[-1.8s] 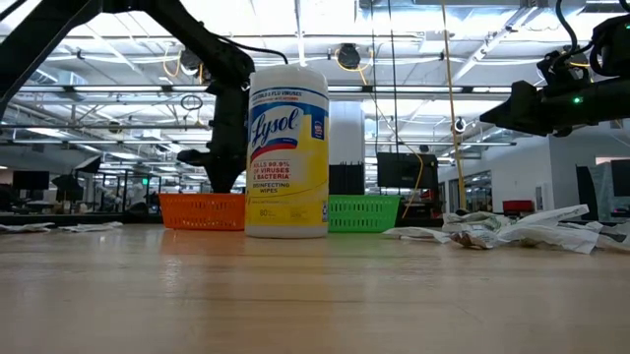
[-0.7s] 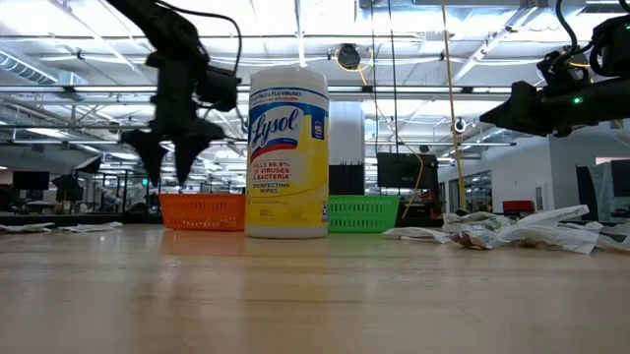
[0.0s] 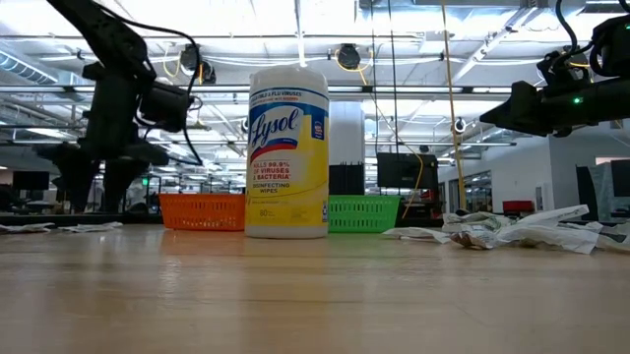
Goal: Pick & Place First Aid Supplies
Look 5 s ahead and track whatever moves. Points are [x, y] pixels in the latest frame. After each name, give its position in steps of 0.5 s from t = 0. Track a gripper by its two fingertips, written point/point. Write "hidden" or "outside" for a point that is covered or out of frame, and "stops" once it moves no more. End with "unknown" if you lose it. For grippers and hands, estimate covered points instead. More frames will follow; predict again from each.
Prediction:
wrapped adhesive bandage: [85, 228] [84, 227] [87, 223] [120, 204] [172, 178] [210, 182] hidden hidden hidden hidden hidden
robot's left gripper: [77, 212]/[106, 214] [67, 230]/[100, 232] [76, 232]/[84, 233] [83, 194]/[84, 194] [161, 178]/[161, 178] [205, 181]/[205, 181] [214, 194]/[216, 195] [208, 189]/[214, 189] [159, 182]/[162, 182] [101, 190]/[104, 191] [91, 221]/[103, 223]

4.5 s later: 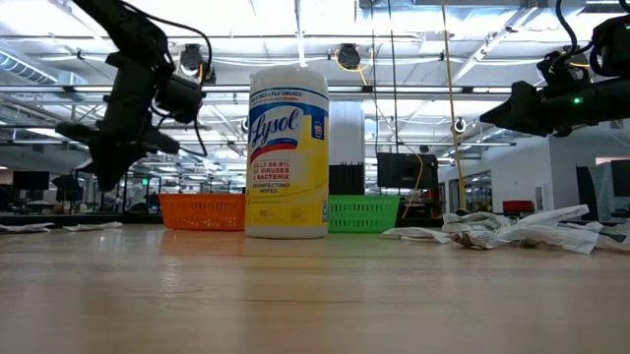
wrapped adhesive bandage: [87, 227] [87, 227] [90, 227] [90, 213] [109, 190] [132, 175] hidden hidden hidden hidden hidden
robot's left gripper: [101, 190]/[104, 191] [91, 221]/[103, 223] [96, 232]/[98, 232] [94, 216]/[94, 216] [111, 188]/[111, 188] [144, 175]/[144, 175] [194, 173]/[194, 173] [212, 189]/[212, 189] [212, 195]/[220, 195] [180, 185]/[197, 186] [128, 189]/[148, 193]

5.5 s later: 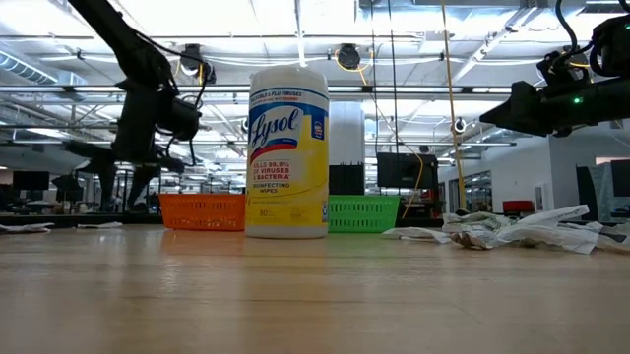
wrapped adhesive bandage: [101, 225] [101, 225] [101, 225] [103, 216] [107, 195] hidden hidden hidden hidden hidden hidden
robot's left gripper: [105, 203]/[127, 207] [94, 221]/[117, 225] [101, 230]/[113, 231] [112, 228]/[112, 228] [111, 197]/[111, 197] [161, 180]/[161, 180] [212, 187]/[212, 187] [223, 201]/[224, 201] [206, 179]/[224, 179] [148, 173]/[167, 177] [63, 198]/[81, 210]

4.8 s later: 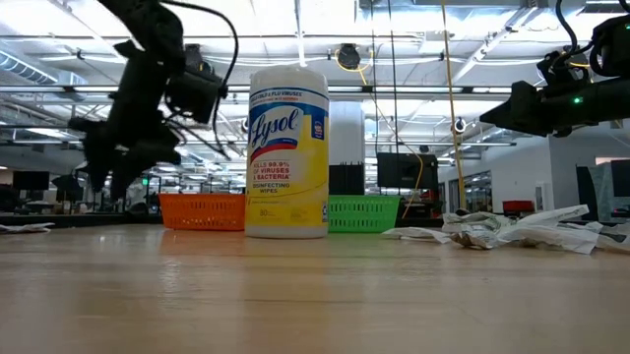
wrapped adhesive bandage: [21, 229] [21, 229] [19, 229] [21, 227] [36, 200] [96, 170] [183, 170] [215, 196] hidden hidden hidden
robot's left gripper: [94, 190]/[111, 199] [39, 203]/[59, 217] [23, 212]/[40, 226] [36, 222]/[38, 223] [53, 195]/[54, 196] [109, 169]/[109, 169] [193, 168]/[193, 168] [223, 192]/[223, 192] [233, 197]/[236, 196] [198, 174]/[215, 174] [118, 193]/[133, 198]

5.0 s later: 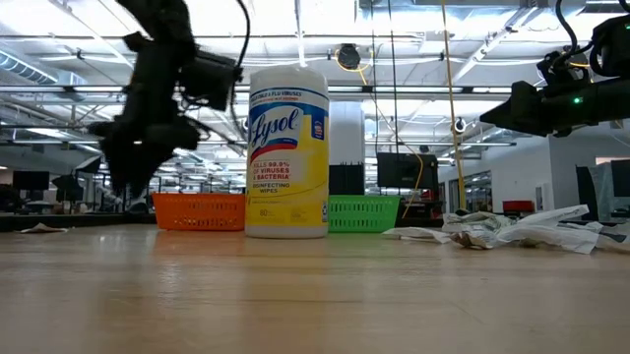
wrapped adhesive bandage: [42, 228] [42, 228] [50, 222] [57, 215] [65, 208] [125, 168] [191, 177] hidden hidden hidden hidden
robot's left gripper: [118, 193]/[133, 198] [35, 215]/[52, 225] [37, 222]/[50, 231] [42, 227]/[43, 228] [67, 203]/[67, 203] [119, 162]/[120, 163] [185, 164]/[185, 164] [211, 181]/[210, 181] [229, 164]/[235, 161] [213, 150]/[226, 149] [176, 162]/[187, 161]

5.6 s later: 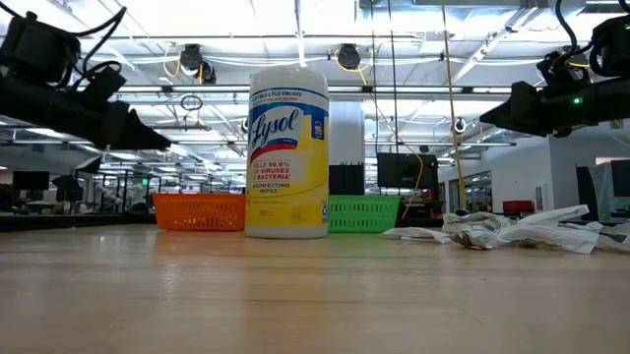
robot's left gripper: [164, 146]/[174, 145] [159, 117]/[170, 112] stops
robot's right gripper: [481, 123]/[496, 126] [481, 123]/[496, 126] [481, 123]/[496, 126] [481, 123]/[496, 126] [484, 122]/[501, 129] [491, 157]/[512, 164] [488, 152]/[515, 160] [470, 138]/[482, 144] [468, 151]/[473, 155] [467, 205]/[474, 202] [463, 217]/[467, 215]

